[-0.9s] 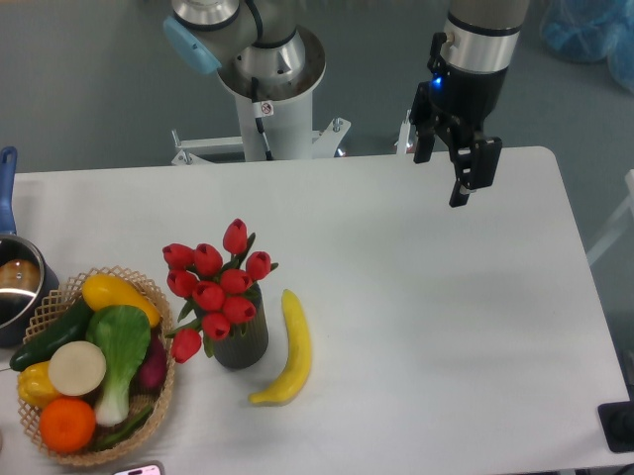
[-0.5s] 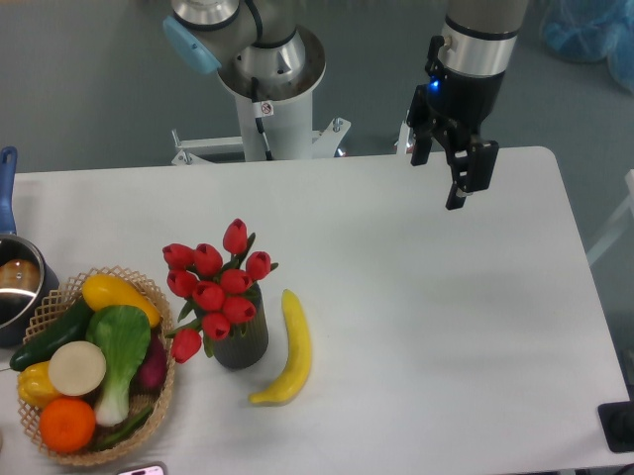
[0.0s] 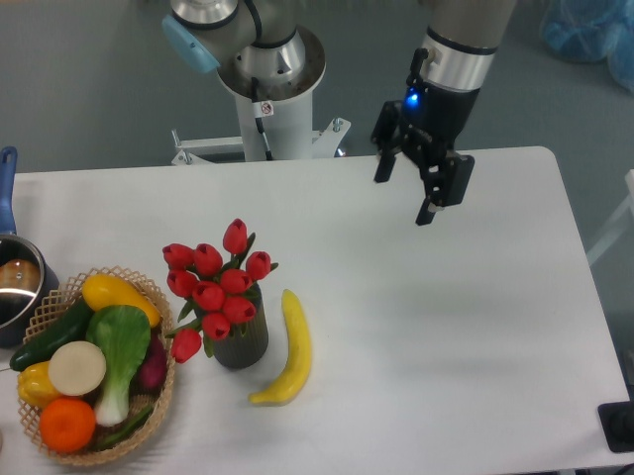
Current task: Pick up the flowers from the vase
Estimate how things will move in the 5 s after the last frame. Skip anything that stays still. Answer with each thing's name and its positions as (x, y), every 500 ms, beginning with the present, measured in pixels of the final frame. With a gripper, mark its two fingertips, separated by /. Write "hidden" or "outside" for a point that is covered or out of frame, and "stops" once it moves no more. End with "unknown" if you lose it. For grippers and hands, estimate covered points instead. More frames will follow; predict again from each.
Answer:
gripper: (420, 220)/(382, 181) (398, 248)/(344, 214) (353, 262)/(301, 224) (332, 280)/(287, 238) (323, 291)/(284, 249) (301, 292)/(261, 248) (280, 300)/(243, 253) (263, 306)/(228, 258) (249, 319)/(217, 269) (239, 325)/(209, 274) (230, 322)/(206, 281)

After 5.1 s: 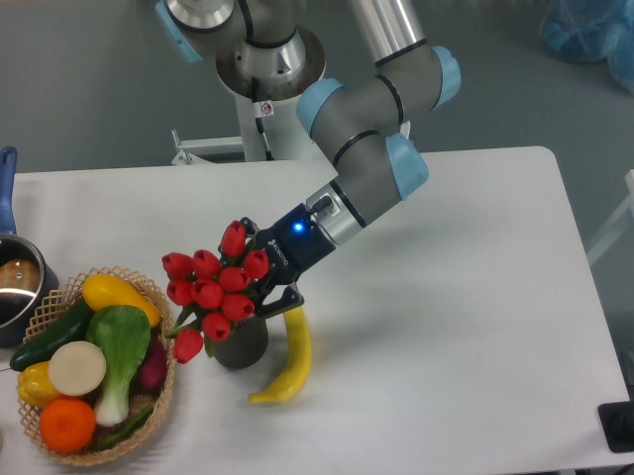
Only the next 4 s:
red tulip bouquet: (215, 290) (219, 292) (226, 287) (225, 267) (224, 247) (220, 226) (226, 212) (274, 230) (323, 247)
gripper: (228, 320)/(207, 285) (221, 312)/(210, 295) (229, 308)/(217, 290) (226, 292)/(213, 273) (226, 275)/(211, 256) (216, 253)/(200, 233) (210, 240)/(193, 218) (220, 233)/(201, 211) (328, 267)/(305, 252)

